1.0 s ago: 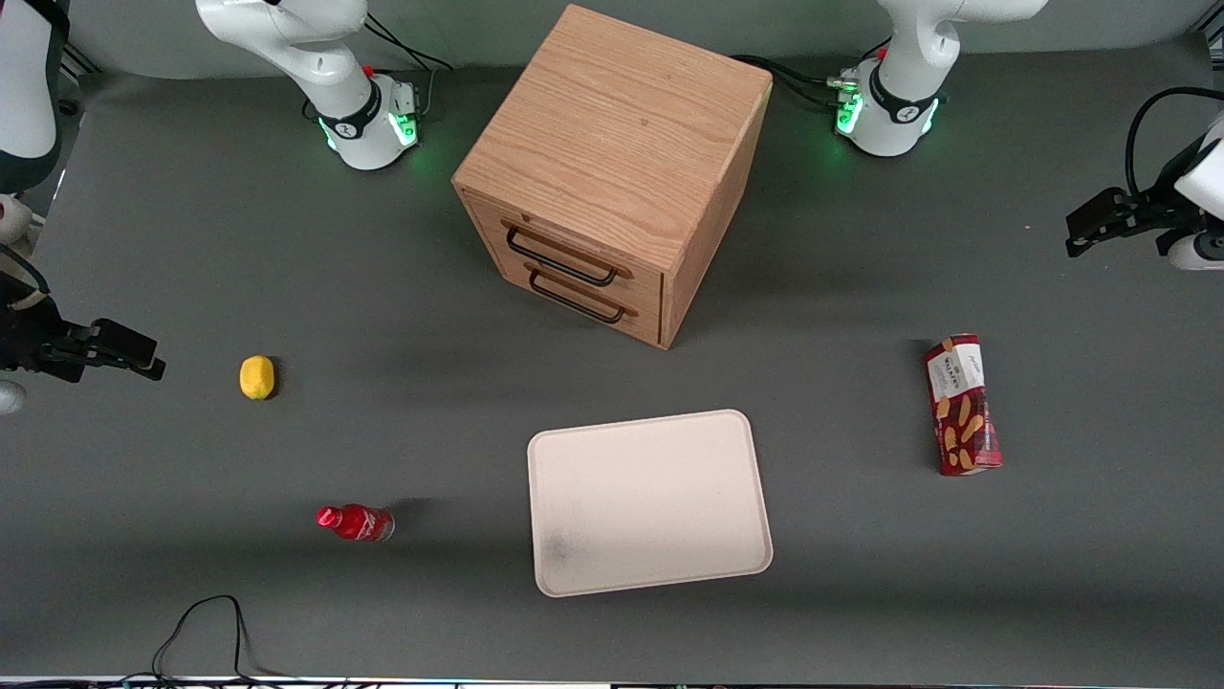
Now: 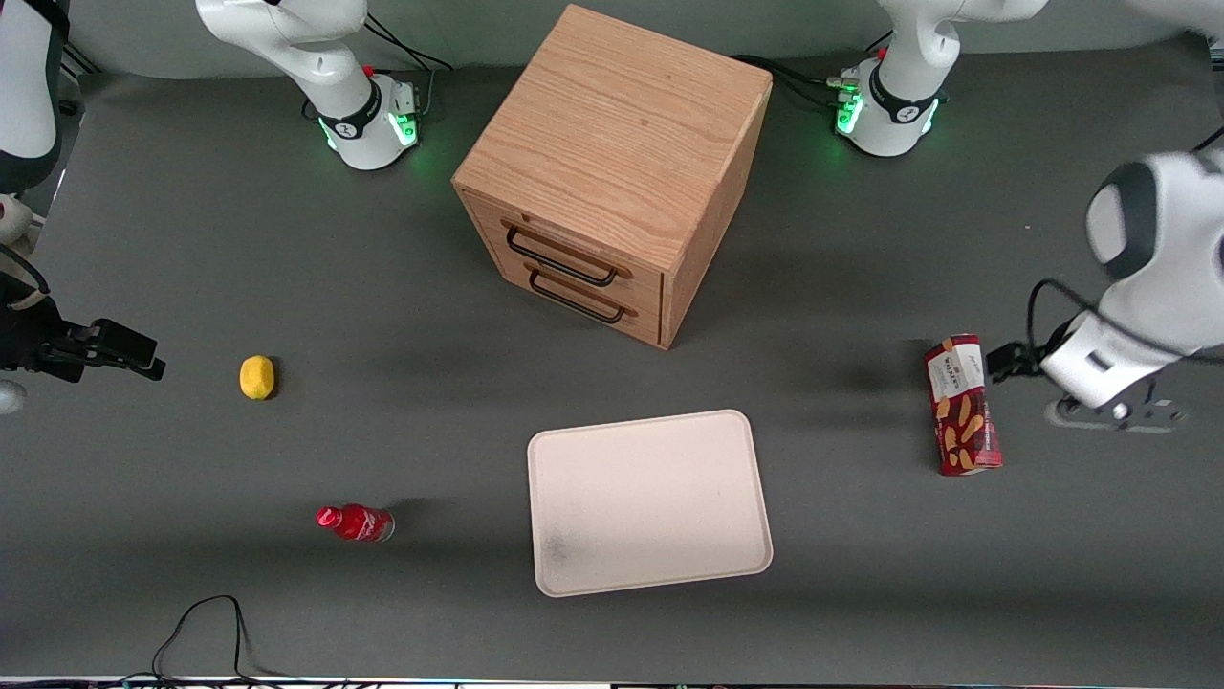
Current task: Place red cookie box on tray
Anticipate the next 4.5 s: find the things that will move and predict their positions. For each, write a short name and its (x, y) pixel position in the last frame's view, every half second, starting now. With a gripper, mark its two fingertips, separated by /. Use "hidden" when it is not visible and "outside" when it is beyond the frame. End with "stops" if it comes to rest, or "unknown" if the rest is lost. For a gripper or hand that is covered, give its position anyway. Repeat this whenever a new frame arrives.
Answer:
red cookie box: (962, 406) (961, 406) (960, 406) (966, 412) (966, 413) (797, 459) (759, 477) (748, 489) (740, 498) (740, 498)
right gripper: (989, 375)/(989, 356) (971, 389)/(970, 372) (952, 404)/(951, 388) (952, 415)/(950, 400) (963, 421)/(961, 400) (793, 470)/(788, 451) (756, 484)/(750, 466) (744, 491)/(740, 474) (786, 456)/(782, 438) (954, 320)/(951, 293)

